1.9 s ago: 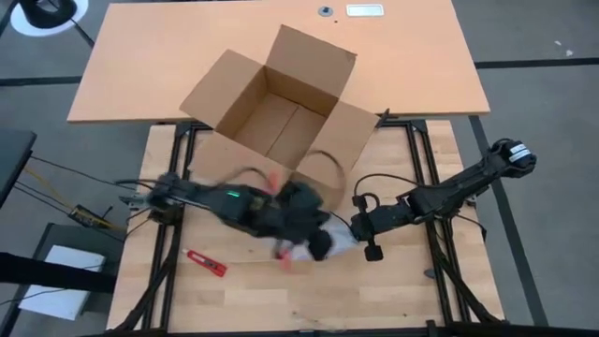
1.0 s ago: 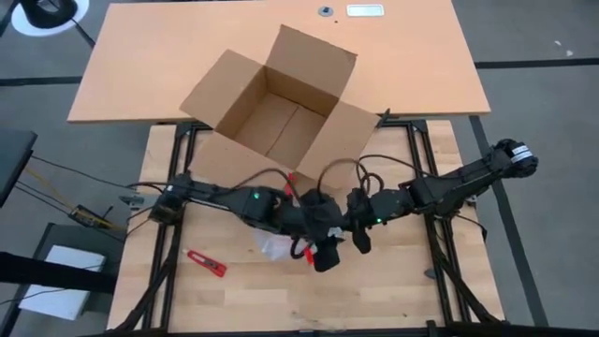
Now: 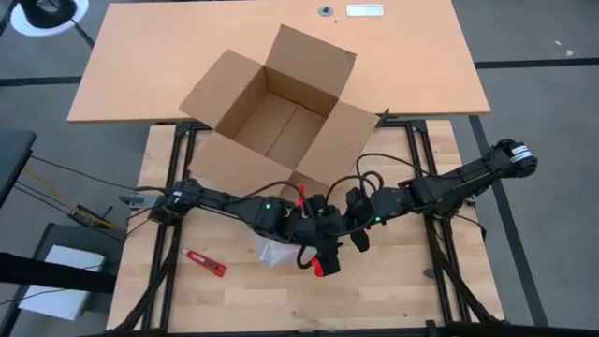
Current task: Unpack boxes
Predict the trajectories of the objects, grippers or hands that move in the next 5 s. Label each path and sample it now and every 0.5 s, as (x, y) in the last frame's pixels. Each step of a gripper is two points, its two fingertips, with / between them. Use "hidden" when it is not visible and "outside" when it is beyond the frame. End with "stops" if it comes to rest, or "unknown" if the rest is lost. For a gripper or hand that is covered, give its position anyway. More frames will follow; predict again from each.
translucent zipper pouch: (293, 241) (293, 244) (290, 240) (291, 237) (294, 239) (295, 240) (292, 241) (288, 243) (296, 243) (300, 232) (305, 231)
red tape roll: (285, 239) (285, 242) (283, 239) hidden hidden hidden hidden hidden (307, 242) (310, 233) (312, 232)
small white-capped bottle: hidden hidden hidden hidden hidden hidden hidden (332, 256) (347, 246) (355, 249) (355, 249)
robot's left gripper: (339, 229)/(343, 243) (337, 230)/(341, 244) (335, 226)/(338, 240) (333, 224)/(337, 239) (333, 223)/(335, 238) (334, 223)/(336, 235) (335, 229)/(335, 229) (330, 231)/(330, 232) (331, 218)/(331, 219) (341, 219)/(341, 219) (340, 206)/(340, 207)

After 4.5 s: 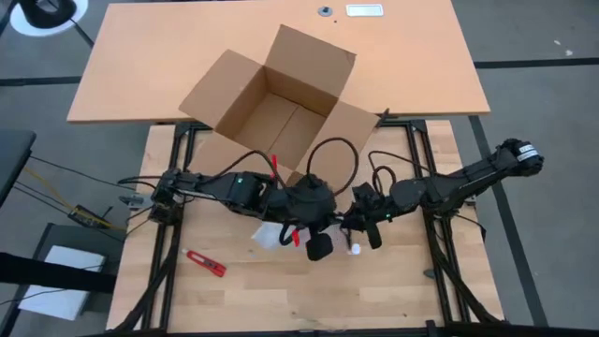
translucent zipper pouch: (300, 232) (305, 231) (309, 229) (312, 229) (309, 228) (299, 221) (297, 222) (299, 222) (310, 220) (311, 222) (309, 229)
red tape roll: (310, 233) (312, 232) (314, 231) (316, 230) (321, 231) (331, 232) (351, 234) (366, 236) stops
small white-capped bottle: (355, 249) (355, 249) (355, 250) (356, 250) (356, 250) (356, 250) (367, 260) (375, 268) stops
blue and white tube: hidden hidden hidden hidden hidden hidden hidden hidden (335, 237) (335, 239) (334, 249)
robot's left gripper: (341, 219)/(341, 219) (340, 206)/(340, 207) (352, 213)/(352, 213) (356, 217)/(356, 217) (357, 225)/(357, 225) (338, 209)/(338, 209) (306, 213)/(306, 213) (327, 199)/(327, 199) (328, 195)/(328, 196) (328, 197)/(328, 198) (326, 202)/(325, 202)
robot's right gripper: (332, 224)/(332, 224) (334, 226)/(334, 226) (341, 231)/(341, 231) (342, 231)/(342, 231) (342, 237)/(342, 237) (341, 229)/(341, 229) (338, 215)/(338, 215) (340, 207)/(340, 207) (358, 188)/(358, 188) (362, 190)/(361, 188) (353, 194)/(349, 178)

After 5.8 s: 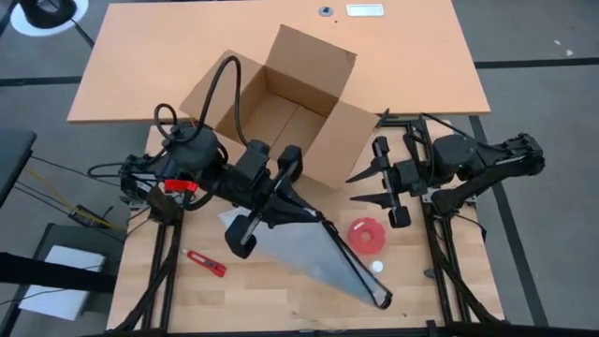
translucent zipper pouch: (305, 247) (309, 240) (305, 247) (299, 230) (305, 256) (307, 261) (302, 253) (297, 253) (291, 264) stops
blue and white tube: (333, 274) (358, 252) (329, 275) hidden (331, 278) (327, 269) (319, 254) (315, 246) stops
robot's left gripper: (318, 216)/(318, 217) (318, 216)/(318, 217) (326, 209)/(325, 209) (340, 222)/(340, 223) (340, 244)/(340, 244) (306, 238)/(306, 238) (289, 249)/(289, 249) (289, 255)/(288, 258) (298, 285)/(296, 286) (327, 278)/(328, 290) (318, 283)/(319, 294)
robot's right gripper: (351, 198)/(347, 182) (351, 198)/(347, 182) (351, 201)/(347, 186) (363, 216)/(360, 204) (374, 238)/(373, 228) (371, 244)/(370, 230) (357, 248)/(354, 232) (361, 257)/(358, 242) (366, 268)/(359, 252) (349, 292)/(340, 277) (333, 281)/(327, 267)

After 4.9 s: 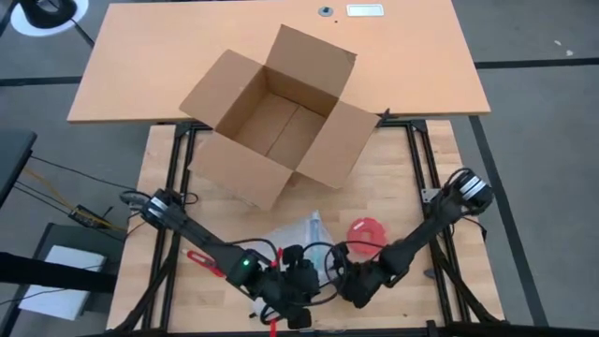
translucent zipper pouch: (291, 264) (291, 266) (291, 266) (284, 256) (283, 253) (283, 253) (283, 247) (292, 264) (296, 265) (297, 266) (304, 269)
small white-capped bottle: hidden (375, 268) (375, 268) hidden hidden hidden hidden (375, 268) (375, 268) hidden (343, 266)
blue and white tube: (315, 246) (319, 252) (320, 253) (317, 242) (316, 239) (315, 239) (317, 234) (321, 239) (325, 239) (326, 240) (332, 244)
robot's left gripper: (318, 282)/(320, 293) (318, 284)/(319, 295) (318, 283)/(320, 293) (323, 283)/(324, 294) (315, 283)/(317, 293) (301, 267)/(304, 275) (298, 257)/(300, 263) (317, 261)/(317, 262) (325, 256)/(326, 257) (326, 256)/(326, 257) (336, 260)/(336, 261)
robot's right gripper: (334, 284)/(328, 270) (334, 289)/(328, 276) (330, 297)/(324, 284) (320, 273)/(317, 260) (314, 265)/(313, 251) (314, 266)/(313, 251) (314, 269)/(313, 254) (374, 281)/(370, 265) (380, 275)/(378, 257) (377, 274)/(376, 264) (332, 276)/(333, 262)

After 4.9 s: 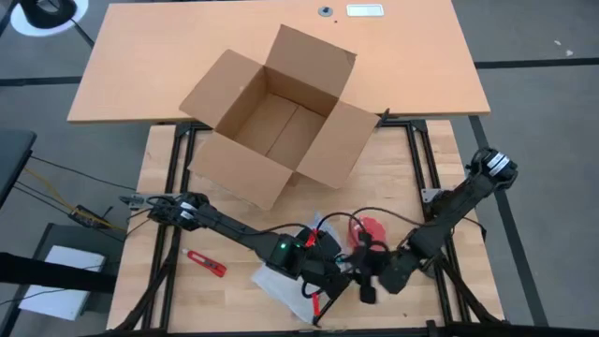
translucent zipper pouch: (304, 269) (304, 269) (304, 269) (304, 269) (304, 269) (311, 269) (313, 270) (313, 273) (315, 274) (319, 274) (329, 272)
red tape roll: (366, 236) (366, 236) (366, 236) (367, 239) (381, 256) (361, 272) (337, 281) (315, 287) (301, 291) (301, 291) (312, 289)
small white-capped bottle: (343, 266) hidden hidden hidden hidden hidden hidden hidden hidden (331, 291) hidden
robot's left gripper: (336, 259)/(336, 260) (337, 260)/(337, 261) (337, 260)/(337, 260) (337, 260)/(338, 261) (338, 259)/(339, 260) (344, 256)/(344, 257) (344, 258)/(345, 258) (341, 264)/(344, 268) (328, 294)/(330, 302) (299, 306)/(299, 315) (274, 268)/(272, 278)
robot's right gripper: (340, 275)/(340, 265) (359, 288)/(356, 262) (376, 258)/(373, 238) (371, 258)/(368, 242) (386, 272)/(383, 260) (374, 314)/(368, 303) (337, 289)/(334, 277) (329, 283)/(326, 260) (365, 291)/(357, 269) (373, 289)/(369, 271) (316, 282)/(317, 267)

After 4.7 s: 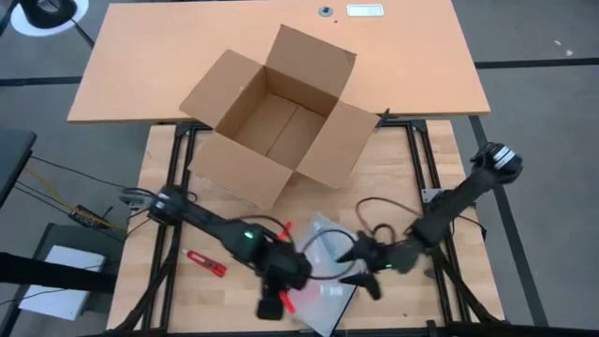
brown cardboard box: (279, 118) (279, 118) (279, 118) (279, 118) (279, 118) (279, 118) (279, 118) (277, 116) (299, 106) (337, 91) (348, 89)
translucent zipper pouch: (320, 273) (335, 272) (349, 269) (363, 261) (376, 253) stops
red tape roll: (301, 291) (319, 287) (335, 283) (350, 274) (364, 266) stops
small white-capped bottle: (331, 291) hidden hidden hidden hidden (397, 263) stops
blue and white tube: (329, 246) (341, 245) (353, 243) (368, 235) (383, 227) stops
robot's left gripper: (287, 289)/(285, 298) (274, 260)/(271, 270) (277, 255)/(276, 265) (281, 250)/(281, 260) (271, 227)/(274, 236) (280, 163)/(286, 176) (293, 163)/(297, 176) (298, 165)/(303, 176) (320, 156)/(320, 157) (334, 119)/(335, 120) (342, 127)/(342, 128)
robot's right gripper: (340, 282)/(338, 263) (327, 293)/(327, 283) (370, 277)/(368, 269) (390, 274)/(389, 266) (367, 259)/(365, 244) (350, 210)/(352, 192) (363, 193)/(366, 177) (368, 185)/(370, 168) (388, 166)/(392, 152) (402, 156)/(408, 143) (384, 137)/(390, 123)

